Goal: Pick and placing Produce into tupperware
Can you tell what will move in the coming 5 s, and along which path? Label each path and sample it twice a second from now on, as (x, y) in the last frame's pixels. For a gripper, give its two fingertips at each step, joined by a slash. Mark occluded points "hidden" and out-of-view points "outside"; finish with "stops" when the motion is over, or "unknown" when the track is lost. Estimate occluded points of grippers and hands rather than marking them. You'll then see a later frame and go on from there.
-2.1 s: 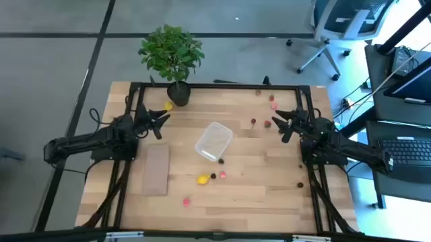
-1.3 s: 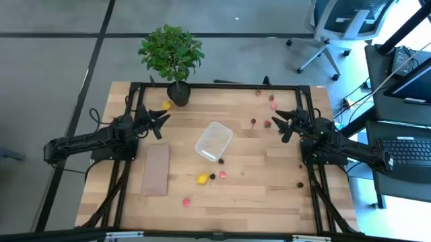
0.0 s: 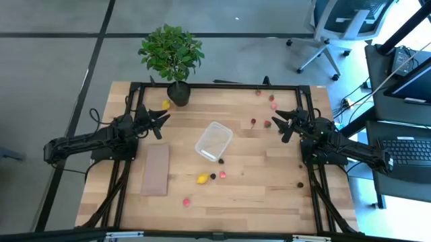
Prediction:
robot's right gripper: (272, 118)/(275, 111) (272, 117)/(275, 111) (273, 116)/(275, 111) (271, 116)/(274, 110) (258, 111)/(263, 106) (252, 114)/(259, 110) (252, 118)/(259, 115) (250, 120)/(257, 117) (249, 124)/(257, 121) (250, 123)/(255, 121) (250, 123)/(253, 122)

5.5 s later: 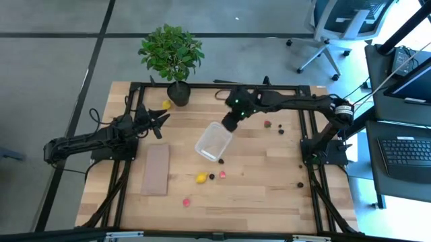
robot's right gripper: (224, 120)/(226, 119) (215, 138)/(216, 136) (215, 141)/(217, 137) (214, 139)/(217, 131) (227, 143)/(232, 135) (232, 166)/(234, 157) (227, 170)/(229, 162) (222, 166)/(224, 158) (220, 165)/(222, 157) (220, 163)/(221, 158) (223, 167)/(223, 164)

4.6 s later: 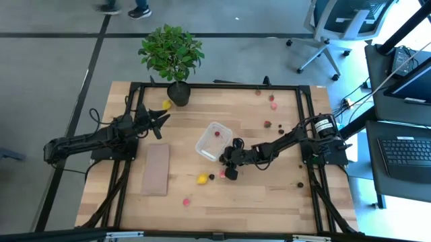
blackberry: (222, 161) hidden hidden hidden hidden hidden (213, 145) (213, 145) (213, 145) (213, 145) hidden
robot's right gripper: (220, 162)/(221, 159) (224, 167)/(224, 163) (216, 144)/(217, 141) (214, 140)/(216, 137) (214, 143)/(217, 135) (220, 165)/(220, 153) (223, 180)/(222, 169) (220, 179)/(220, 170) (223, 178)/(223, 171) (217, 174)/(216, 170) (211, 139)/(212, 135)

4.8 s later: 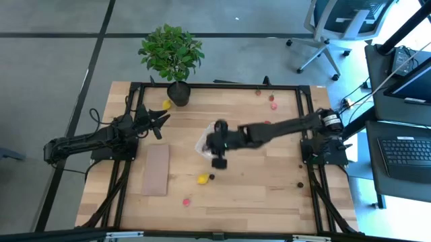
dark round berry: (211, 177) (211, 177) (211, 177) (211, 177) (211, 177) (211, 177) (211, 177) (211, 177) (211, 177) (211, 165) (211, 154)
robot's right gripper: (206, 148)/(207, 144) (216, 142)/(217, 138) (212, 145)/(214, 136) (212, 178)/(213, 166) (214, 184)/(215, 174) (217, 184)/(218, 175) (218, 186)/(219, 177) (217, 185)/(218, 179) (218, 184)/(218, 180) (218, 183)/(218, 182) (218, 164)/(218, 164)

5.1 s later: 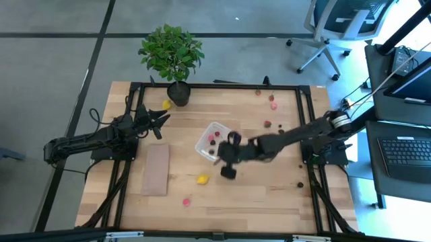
dark round berry: (211, 152) hidden (218, 143) (222, 143) stops
robot's left gripper: (167, 112)/(169, 115) (167, 111)/(169, 115) (167, 111)/(169, 115) (169, 113)/(170, 117) (171, 120)/(170, 126) (170, 116)/(168, 128) (192, 143)/(191, 157) (199, 163)/(203, 177) (200, 172)/(207, 184) (200, 170)/(207, 181) (197, 171)/(204, 182)
robot's right gripper: (218, 155)/(218, 155) (223, 136)/(223, 136) (223, 136)/(224, 134) (221, 139)/(223, 131) (246, 127)/(250, 119) (252, 113)/(257, 106) (256, 104)/(262, 98) (258, 112)/(263, 106) (258, 114)/(263, 107) stops

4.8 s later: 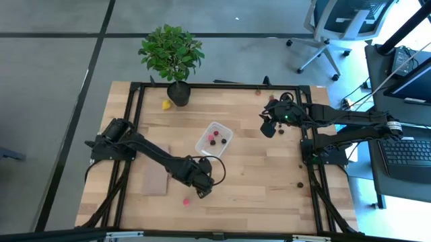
robot's left gripper: (198, 171)/(205, 182) (200, 171)/(207, 182) (199, 171)/(206, 183) (199, 171)/(206, 183) (200, 172)/(207, 182) (199, 174)/(203, 181) (204, 176)/(208, 184) (208, 145)/(214, 150) (207, 139)/(215, 146) (207, 172)/(212, 181) (191, 200)/(197, 207)

